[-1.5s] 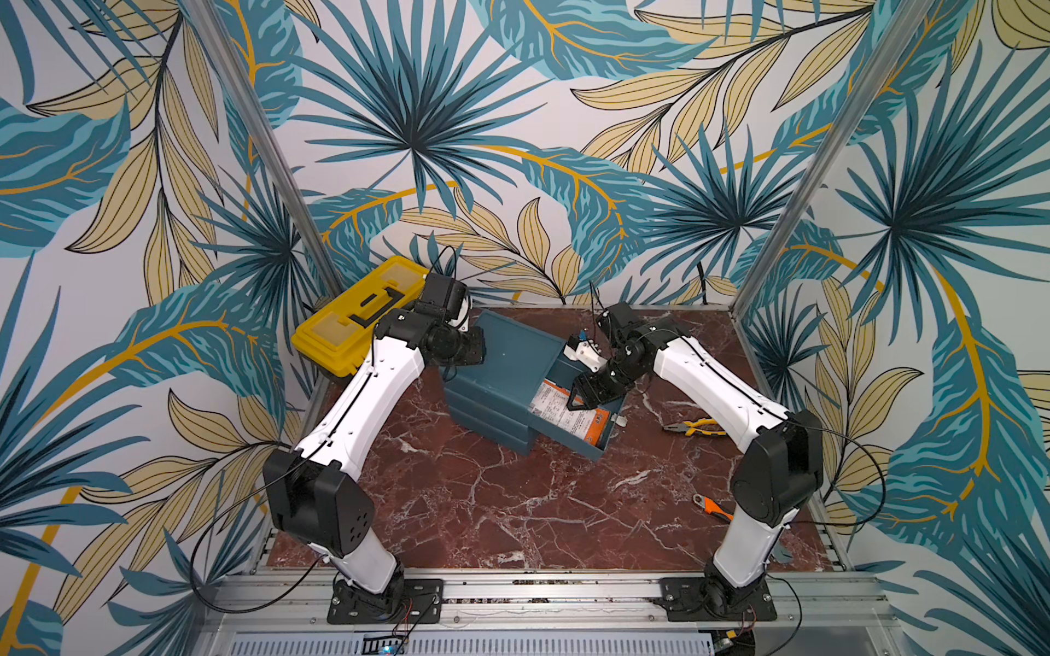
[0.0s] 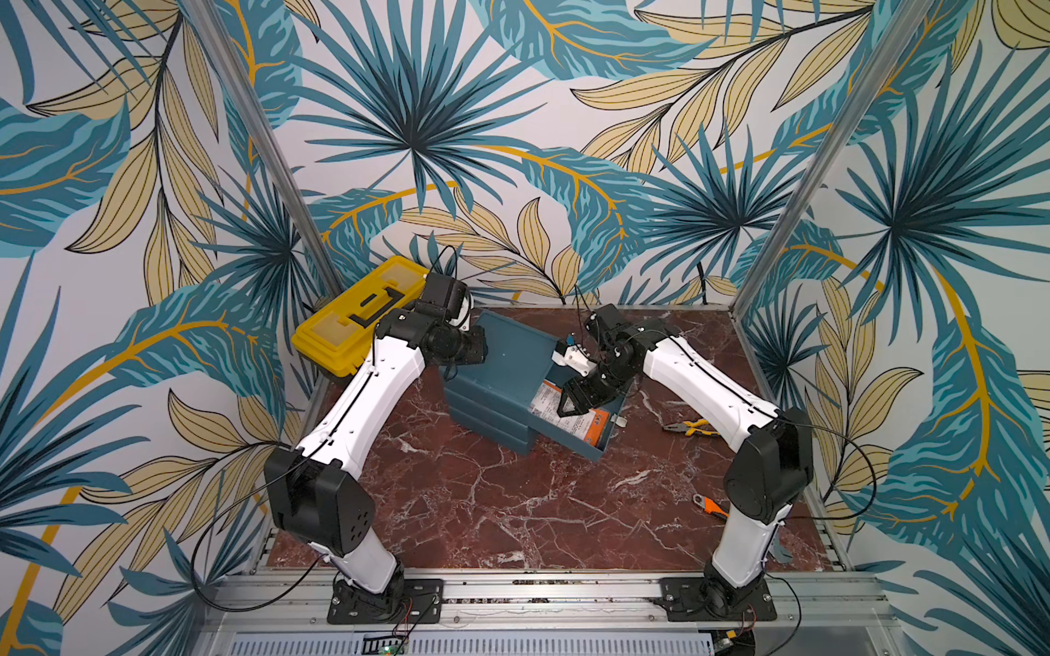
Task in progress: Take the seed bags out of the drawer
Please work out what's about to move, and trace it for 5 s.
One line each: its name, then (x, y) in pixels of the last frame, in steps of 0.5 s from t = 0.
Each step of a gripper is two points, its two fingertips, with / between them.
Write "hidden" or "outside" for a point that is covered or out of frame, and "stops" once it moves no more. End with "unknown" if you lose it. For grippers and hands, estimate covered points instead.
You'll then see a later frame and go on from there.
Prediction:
robot's right gripper: (560, 415)/(576, 407) (568, 410)/(591, 397) (577, 397)/(601, 383) (562, 398)/(586, 385) (560, 400)/(587, 387) (558, 403)/(577, 394) (565, 404)/(573, 400) (567, 403)/(567, 403) (577, 392)/(577, 392) (581, 378)/(582, 378) (565, 410)/(586, 400)

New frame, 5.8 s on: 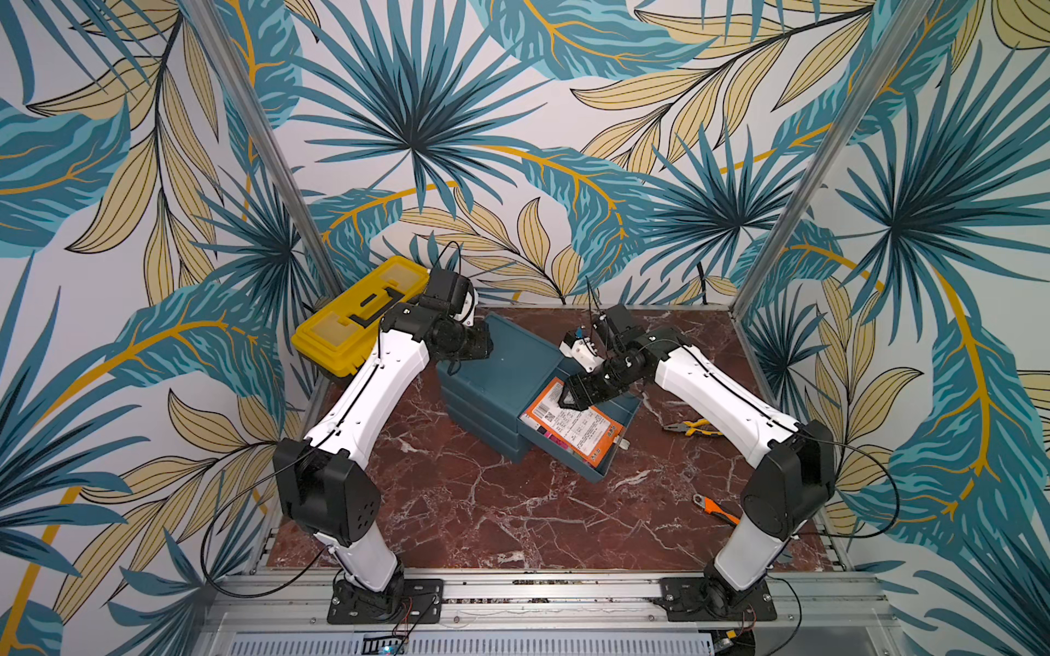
robot's left gripper: (477, 351)/(492, 349) (477, 351)/(492, 349) (477, 351)/(492, 349) (482, 376)/(498, 373) stops
robot's right gripper: (561, 405)/(581, 396) (569, 389)/(592, 379) (614, 380)/(643, 382) (612, 401)/(638, 409) (607, 399)/(628, 406) (572, 403)/(597, 400) (563, 404)/(590, 396) (559, 404)/(584, 395) (556, 399)/(581, 395) (540, 388)/(559, 397) (527, 381)/(544, 399)

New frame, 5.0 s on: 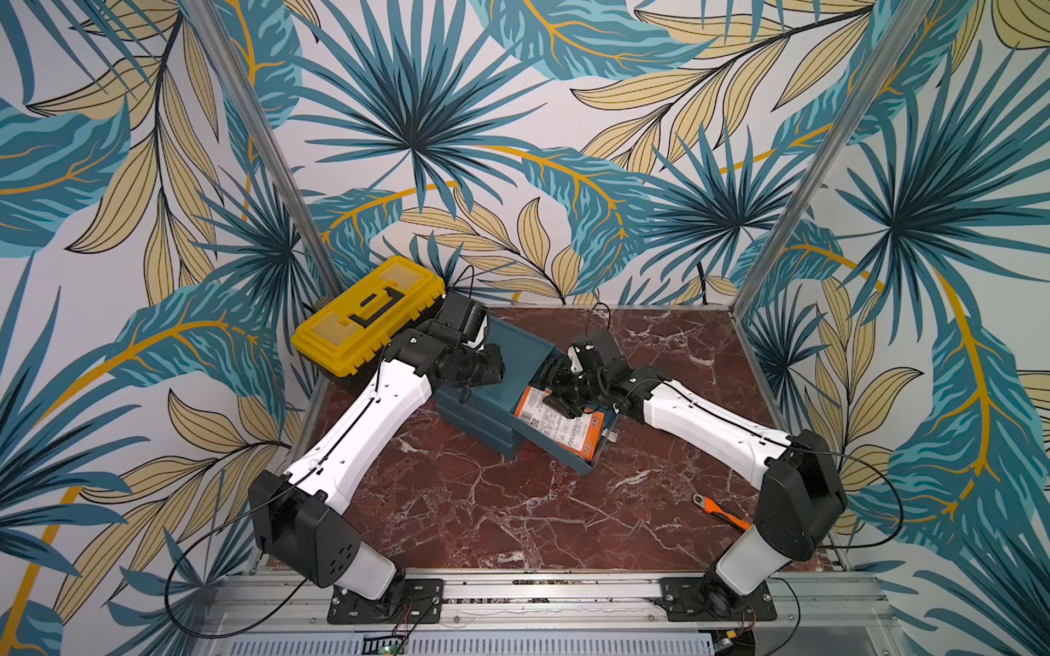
robot's right gripper: (527, 381)/(544, 399) (533, 382)/(551, 399) (555, 374)/(580, 389) (597, 401)/(630, 419) (584, 403)/(613, 424) (582, 399)/(608, 421) (577, 388)/(602, 411) (582, 394)/(608, 414) (564, 354)/(584, 351) (563, 394)/(580, 384) (557, 402)/(575, 390)

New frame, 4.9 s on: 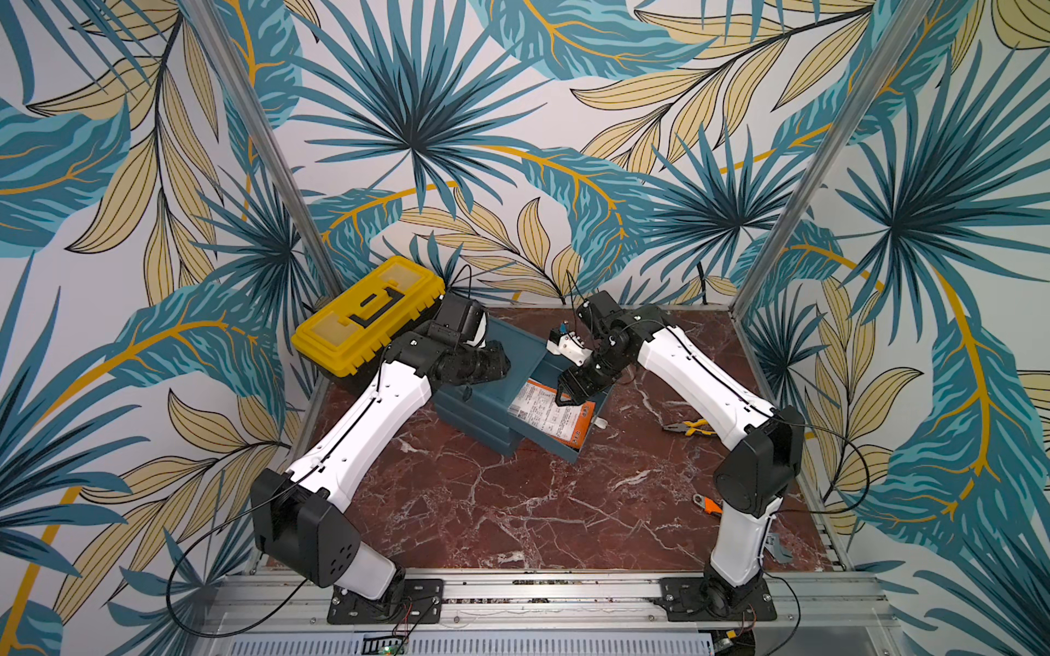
orange and white seed bag: (551, 415) (551, 415) (551, 415) (551, 416) (550, 416) (546, 418) (550, 411) (559, 394) (597, 379) (652, 350) (635, 361)
robot's right gripper: (558, 403)/(576, 392) (554, 405)/(573, 393) (550, 408)/(563, 400) (554, 407)/(573, 395) (551, 410)/(565, 401) (552, 410)/(561, 405) (550, 405)/(550, 405) (568, 384)/(568, 384) (614, 375)/(614, 375) (677, 340)/(677, 340) (642, 357)/(642, 357)

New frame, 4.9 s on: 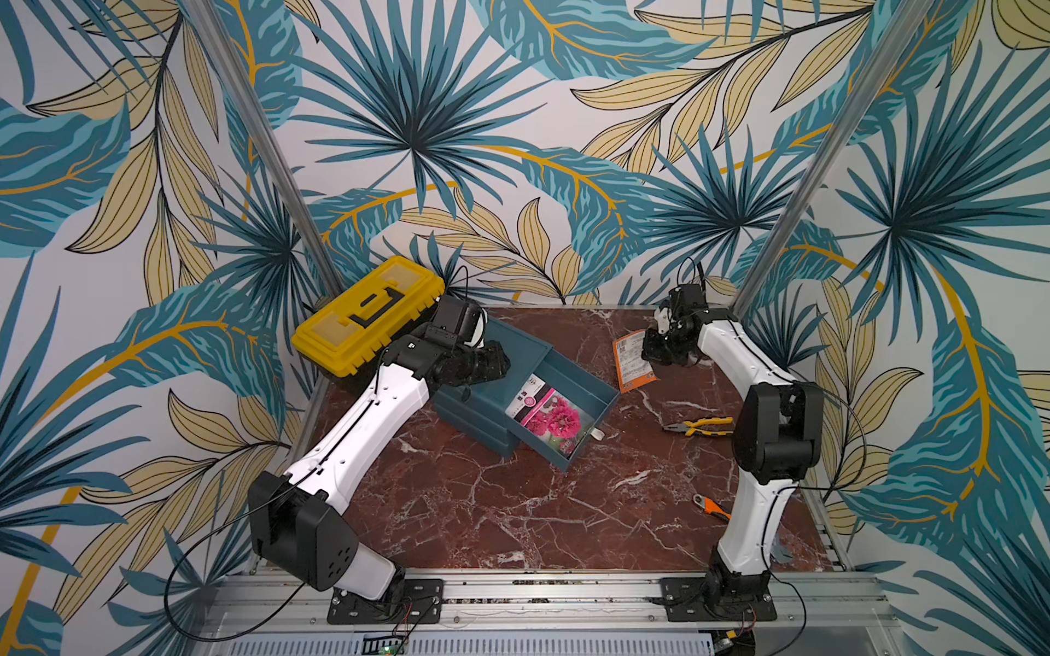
orange and white seed bag: (637, 359) (628, 371) (623, 373) stops
robot's right gripper: (645, 356)/(645, 356) (639, 370)/(645, 371) (645, 343)/(667, 345) (570, 365)/(589, 358) (550, 398)/(570, 391) (547, 397)/(565, 390) (545, 399)/(556, 394) (547, 401)/(552, 399) (550, 401)/(553, 400) (553, 399)/(553, 399) (568, 377)/(568, 377)

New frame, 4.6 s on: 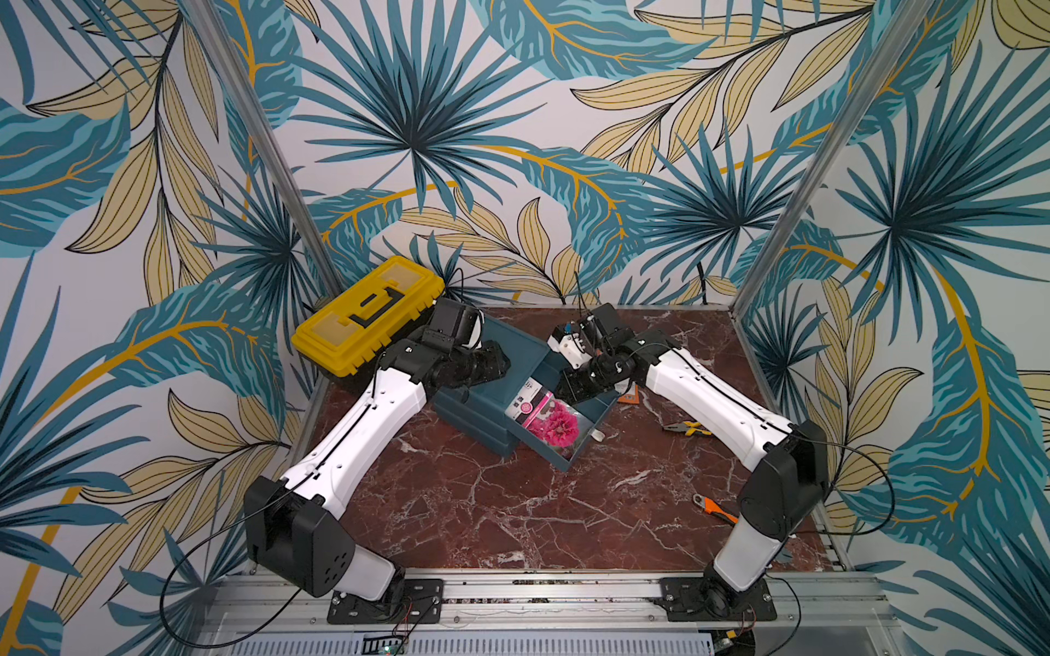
pink flower seed bag: (546, 418) (547, 419) (548, 420) (548, 420) (548, 420) (548, 419) (552, 412) (555, 405) (551, 405) (548, 400) (543, 393)
robot's right gripper: (556, 395)/(556, 395) (569, 380)/(570, 380) (553, 404)/(568, 396) (544, 402)/(557, 395) (547, 406)/(551, 403) (550, 405)/(550, 405) (560, 382)/(560, 382) (563, 385)/(563, 385) (559, 382)/(559, 382) (549, 376)/(549, 376) (544, 367)/(544, 367)

